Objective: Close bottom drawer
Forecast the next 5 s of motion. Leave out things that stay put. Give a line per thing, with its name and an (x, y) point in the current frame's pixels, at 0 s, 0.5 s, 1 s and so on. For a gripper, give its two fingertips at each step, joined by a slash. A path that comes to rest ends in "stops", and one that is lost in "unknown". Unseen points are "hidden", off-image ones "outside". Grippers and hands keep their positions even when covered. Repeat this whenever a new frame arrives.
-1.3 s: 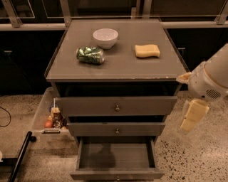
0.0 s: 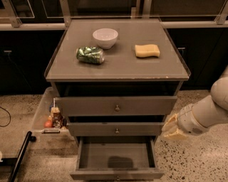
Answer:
robot gripper with yellow fingers: (162, 129)/(164, 135) (157, 140)/(158, 145) (152, 150)/(153, 154) (149, 159)/(149, 162) (148, 165)/(149, 168) (147, 169)/(148, 172) (146, 169)/(147, 172) (144, 169)/(145, 172) (142, 168)/(142, 172) (140, 169)/(140, 172) (139, 171)/(140, 173)

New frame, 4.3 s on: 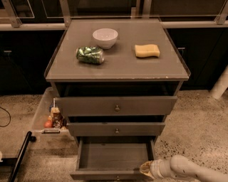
robot gripper with yellow fingers: (140, 168)/(141, 171) (139, 170)/(140, 173) (138, 172)/(139, 175) (138, 174)/(139, 176) (138, 176)/(139, 179) (137, 177)/(138, 180) (136, 179)/(136, 181) (135, 180)/(136, 181) (134, 180)/(135, 181) (134, 179)/(135, 181) (134, 175)/(135, 181)

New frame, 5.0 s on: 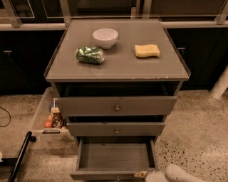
grey drawer with brass knob: (117, 157) (117, 153) (117, 151) (117, 150) (117, 148) (117, 147) (117, 147) (117, 145) (116, 139) stops
robot gripper with yellow fingers: (134, 175)/(135, 181) (135, 169)/(138, 181) (132, 166)/(132, 181) (131, 166)/(131, 168) (131, 164)/(131, 166) (131, 164)/(131, 166) (131, 164)/(131, 166) (131, 159)/(131, 174) (133, 150)/(132, 176) (130, 147)/(130, 159) (129, 145)/(130, 148)

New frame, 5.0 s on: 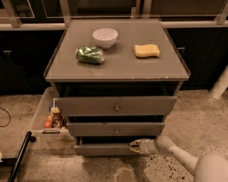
robot gripper with yellow fingers: (129, 145)/(130, 148) (132, 146)/(132, 148) (135, 148)/(135, 150) (133, 151)/(133, 153) (131, 153)/(131, 156) (131, 151)/(131, 153) (131, 150)/(131, 152) (130, 148)/(131, 159) (131, 143)/(135, 168) (132, 142)/(135, 168) (135, 138)/(137, 168)

